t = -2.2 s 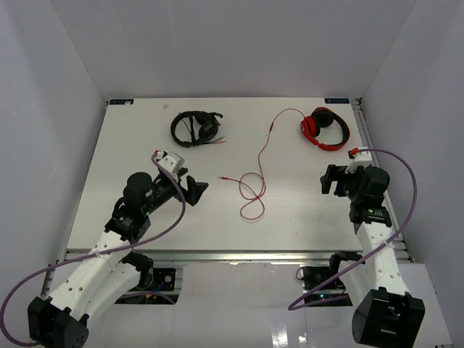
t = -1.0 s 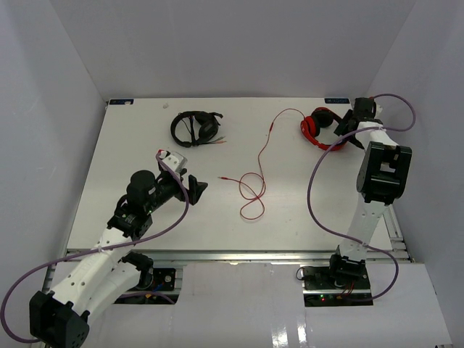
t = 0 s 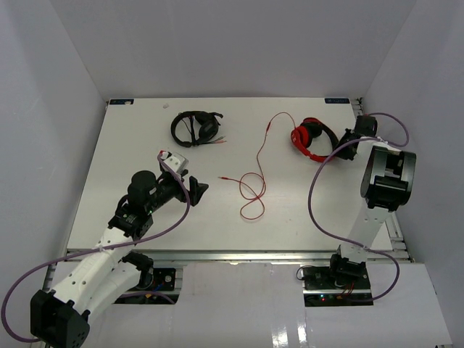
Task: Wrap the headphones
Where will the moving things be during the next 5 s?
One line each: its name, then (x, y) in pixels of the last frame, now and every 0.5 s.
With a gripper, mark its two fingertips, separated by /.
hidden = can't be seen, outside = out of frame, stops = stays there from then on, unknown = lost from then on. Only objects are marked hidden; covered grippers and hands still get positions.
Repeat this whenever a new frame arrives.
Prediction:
red headphones: (315, 139) (286, 176) (291, 180) (294, 162) (297, 151) (297, 150) (297, 157) (296, 167) (288, 185) (284, 197) (281, 208)
red headphone cable: (256, 173) (242, 191) (241, 202) (244, 203) (243, 203) (243, 204) (246, 205) (248, 205) (236, 195) (239, 189) (242, 183)
robot's left gripper: (188, 171)/(207, 185) (205, 182)/(218, 203) (234, 207)/(238, 233) (239, 199)/(246, 225) (244, 197)/(251, 222) (242, 206)/(248, 227) (240, 217)/(240, 217) (233, 207)/(233, 207) (226, 185)/(226, 185) (237, 150)/(237, 150) (251, 135)/(251, 135)
robot's right gripper: (333, 152)/(334, 153) (305, 163)/(306, 163) (307, 157)/(308, 156) (310, 130)/(311, 128) (312, 120)/(313, 119) (312, 119)/(314, 118) (316, 119)/(317, 117) (316, 142)/(318, 140) (306, 163)/(307, 161) (300, 167)/(301, 166) (289, 180)/(290, 178)

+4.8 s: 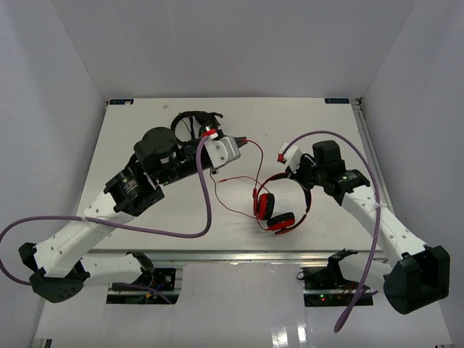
red headphones: (281, 205) (280, 214) (281, 224) (281, 225) (279, 190) (279, 152) (284, 132) (289, 116) (288, 128) (286, 133) (290, 121)
red headphone cable: (241, 184) (243, 181) (238, 178) (231, 188) (232, 187) (236, 186) (240, 188) (243, 190) (243, 195) (244, 198) (249, 190)
robot's left gripper: (247, 140)/(247, 140) (250, 131)/(250, 131) (234, 119)/(234, 119) (221, 148)/(221, 148) (226, 166)/(226, 166) (243, 173)/(243, 173) (258, 175)/(258, 175) (261, 180)/(261, 180) (264, 199)/(264, 199) (265, 207)/(265, 208) (260, 223)/(261, 226)
robot's right gripper: (292, 177)/(293, 176) (286, 181)/(286, 179) (283, 190)/(283, 188) (279, 192)/(279, 190) (284, 156)/(284, 155) (287, 128)/(288, 127) (299, 114)/(300, 114) (314, 115)/(315, 115) (312, 125)/(313, 125) (312, 128)/(313, 128) (316, 122)/(318, 122)

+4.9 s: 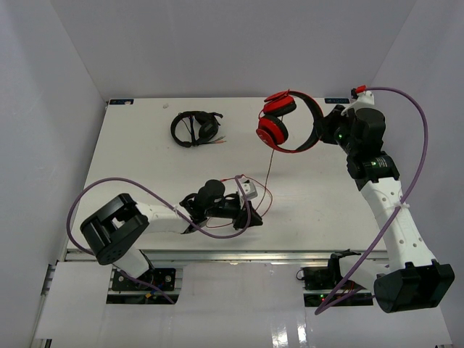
red headphones: (289, 122) (295, 118) (284, 134) (278, 178) (272, 196) (275, 189) (278, 181) (279, 177) (280, 175) (281, 173) (280, 169)
red headphone cable: (248, 193) (255, 179) (258, 179) (251, 197) (244, 201) (247, 193) (250, 184) (252, 180) (254, 180) (256, 180) (259, 177)
robot's left gripper: (262, 220)/(263, 223) (258, 225)/(258, 225) (269, 221)/(269, 221) (257, 194)/(257, 194) (243, 176)/(243, 176) (241, 174)/(244, 178) (238, 187)/(241, 192) (240, 190)/(245, 198) (233, 189)/(234, 192) (234, 189)/(234, 189) (233, 191)/(236, 195)
robot's right gripper: (316, 122)/(317, 122) (324, 120)/(326, 120) (315, 126)/(317, 126) (297, 154)/(298, 152) (281, 168)/(282, 166) (278, 171)/(279, 170) (285, 154)/(285, 153) (290, 146)/(291, 145) stops

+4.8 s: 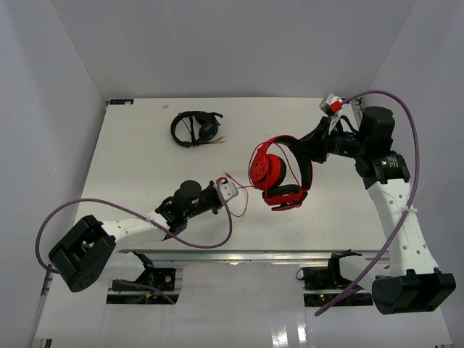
red headphones: (281, 173) (280, 163) (281, 145) (284, 138) (282, 154) (277, 174) (275, 188) (275, 196) (273, 194) (272, 185) (272, 175)
red headphone cable: (258, 178) (260, 175) (264, 169) (271, 165) (271, 170) (266, 181) (267, 193) (262, 198) (261, 193) (263, 183) (266, 174)
robot's left gripper: (233, 190)/(235, 194) (235, 195)/(235, 195) (246, 214)/(246, 214) (268, 213)/(268, 213) (266, 204)/(266, 204) (254, 177)/(254, 177) (251, 168)/(252, 169) (240, 159)/(242, 163) (224, 161)/(226, 163) (242, 175)/(243, 176) (248, 183)/(249, 184)
robot's right gripper: (290, 146)/(291, 144) (291, 144)/(291, 143) (295, 135)/(296, 134) (313, 124)/(315, 125) (320, 141)/(322, 141) (298, 151)/(299, 150) (289, 159)/(290, 158) (288, 168)/(288, 166) (284, 164)/(285, 163) (280, 150)/(281, 149) (282, 147)/(283, 146)

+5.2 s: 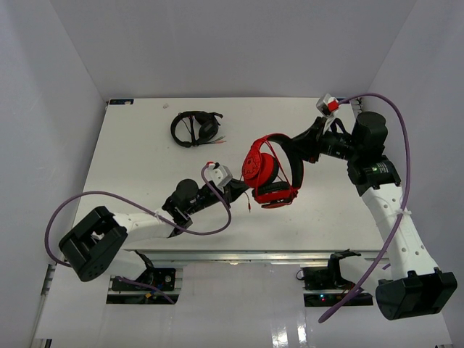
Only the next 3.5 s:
red headphones: (273, 171) (269, 160) (266, 149) (266, 151) (267, 161) (268, 167) stops
red headphone cable: (268, 172) (264, 165) (261, 157) (261, 161) (262, 170) (264, 176) (267, 175) (269, 174)
robot's left gripper: (250, 184)/(250, 184) (259, 185)/(259, 185) (262, 182)/(262, 182) (262, 195)/(263, 195) (265, 203)/(267, 205) (263, 202)/(269, 208) (247, 196)/(257, 210) (200, 187)/(218, 205)
robot's right gripper: (282, 144)/(283, 143) (288, 139)/(289, 139) (291, 139)/(293, 139) (291, 152)/(293, 152) (293, 160)/(295, 160) (293, 162)/(294, 162) (284, 159)/(304, 157) (296, 164)/(317, 154)

